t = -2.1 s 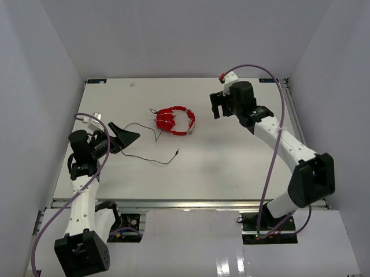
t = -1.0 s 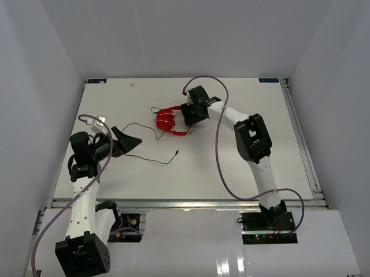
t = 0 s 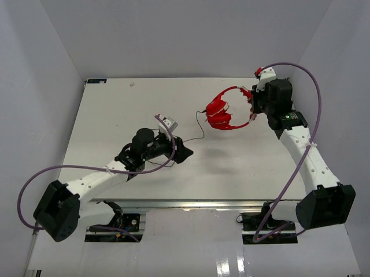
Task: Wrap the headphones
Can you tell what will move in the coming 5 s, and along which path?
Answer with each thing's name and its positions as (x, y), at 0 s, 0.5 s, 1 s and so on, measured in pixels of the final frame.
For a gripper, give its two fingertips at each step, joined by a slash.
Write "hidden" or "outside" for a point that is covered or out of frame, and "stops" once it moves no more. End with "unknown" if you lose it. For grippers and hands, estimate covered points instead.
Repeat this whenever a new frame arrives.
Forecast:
red wired headphones: (229, 109) (231, 110) (233, 105) (233, 102) (232, 116) (227, 146) (221, 147) (212, 129) (200, 114) (206, 99) (206, 89)
robot's left gripper: (181, 142)/(193, 152) (195, 136)/(206, 148) (185, 131)/(198, 143) (202, 142)/(206, 150) (198, 142)/(198, 142) (195, 129)/(195, 129) (198, 119)/(198, 119) (210, 127)/(210, 127) (219, 133)/(219, 133) (207, 138)/(215, 143) (197, 143)/(209, 155)
robot's right gripper: (250, 100)/(251, 100) (254, 101)/(255, 101) (254, 95)/(254, 95) (255, 90)/(255, 90) (262, 85)/(263, 85) (229, 128)/(229, 127) (235, 127)/(236, 126) (232, 107)/(233, 107) (220, 107)/(221, 107) (228, 98)/(229, 98) (230, 87)/(230, 87)

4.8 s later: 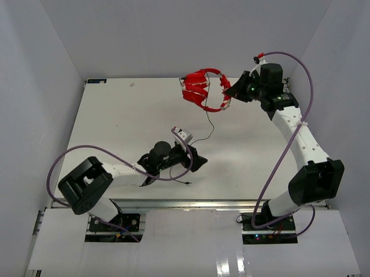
red wired headphones: (205, 90) (207, 88) (209, 88) (214, 107) (220, 141) (216, 128) (213, 105) (214, 105) (216, 113) (217, 133) (217, 146)
robot's left gripper: (197, 149)/(207, 159) (204, 133)/(216, 146) (217, 144)/(220, 149) (207, 149)/(207, 149) (185, 119)/(185, 119) (206, 134)/(206, 134) (218, 133)/(224, 133) (218, 153)/(219, 154) (203, 144)/(203, 144) (200, 131)/(200, 131) (195, 145)/(195, 145)
robot's right gripper: (227, 91)/(227, 92) (228, 88)/(229, 88) (230, 87)/(231, 88) (229, 95)/(230, 95) (232, 121)/(232, 121) (233, 114)/(234, 114) (230, 102)/(231, 102) (230, 94)/(230, 94) (234, 101)/(234, 101) (231, 125)/(232, 124) (229, 126)/(229, 125)

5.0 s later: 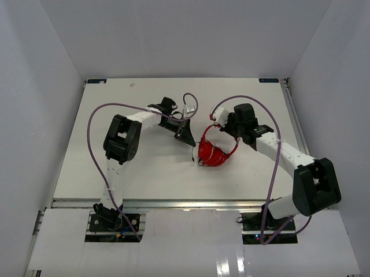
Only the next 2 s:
red wired headphones: (217, 147) (215, 144) (212, 143) (209, 141) (207, 141)
robot's left gripper: (195, 145)/(195, 145) (197, 142)/(197, 142) (199, 134)/(199, 133) (199, 131)/(200, 125) (187, 117)/(191, 106)
robot's right gripper: (229, 126)/(230, 126) (226, 123)/(226, 123) (225, 125)/(225, 124) (225, 131)/(226, 130) (221, 137)/(225, 136)

